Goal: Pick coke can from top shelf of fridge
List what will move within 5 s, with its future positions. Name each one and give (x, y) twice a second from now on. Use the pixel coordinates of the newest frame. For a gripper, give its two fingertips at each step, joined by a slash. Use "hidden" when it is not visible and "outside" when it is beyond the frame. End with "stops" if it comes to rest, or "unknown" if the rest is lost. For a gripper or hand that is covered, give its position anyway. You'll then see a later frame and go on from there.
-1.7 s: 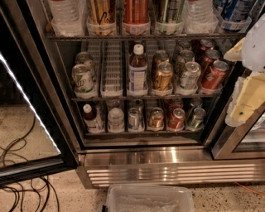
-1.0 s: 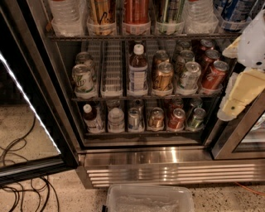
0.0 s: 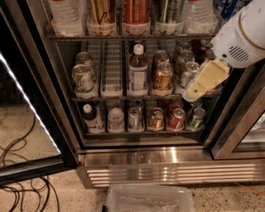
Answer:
robot gripper with yellow fingers: (188, 99)/(212, 42) (177, 92)/(204, 37) (149, 77)/(186, 22) (117, 51)/(166, 8) (101, 47)/(153, 7) (94, 53)/(144, 12) (86, 60)/(135, 17) (90, 65)/(135, 27) (91, 59)/(139, 25) (94, 50)/(142, 20) (99, 40)/(146, 13)

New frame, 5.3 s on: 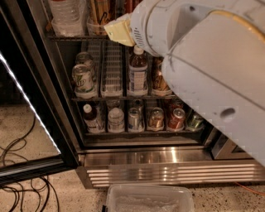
robot gripper with yellow fingers: (105, 27)/(153, 6) (110, 22)/(158, 4) (109, 25)/(156, 6) (103, 31)/(150, 10) (104, 30)/(149, 9) (105, 21)/(152, 5) (107, 12)/(154, 0) (110, 11)/(159, 0) (109, 9)/(159, 0) (108, 8)/(157, 0) (111, 10)/(157, 0)

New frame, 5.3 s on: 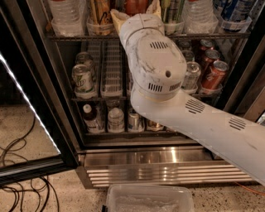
red coke can: (136, 12) (136, 12) (136, 12) (136, 12) (136, 12) (136, 12) (136, 12) (135, 7) (134, 5) (135, 2) (134, 1)
robot gripper with yellow fingers: (113, 11)/(157, 0) (115, 10)/(157, 0) (119, 7)/(157, 0) (120, 5)/(156, 0) (120, 4)/(155, 0) (120, 4)/(153, 0) (120, 3)/(151, 0) (118, 1)/(149, 0) (117, 0)/(147, 0) stops

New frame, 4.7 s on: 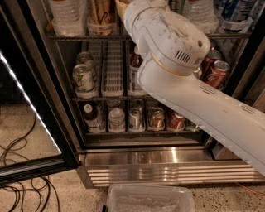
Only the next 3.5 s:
red coke can: (135, 2) (134, 1) hidden (109, 21) (81, 47) (77, 50) (69, 60) (60, 70)
robot gripper with yellow fingers: (117, 0)/(149, 0) (115, 0)/(146, 0) (116, 0)/(145, 0) (91, 28)/(121, 9) (64, 57)/(93, 34) (60, 60)/(89, 37) (50, 71)/(80, 46) (41, 81)/(72, 54)

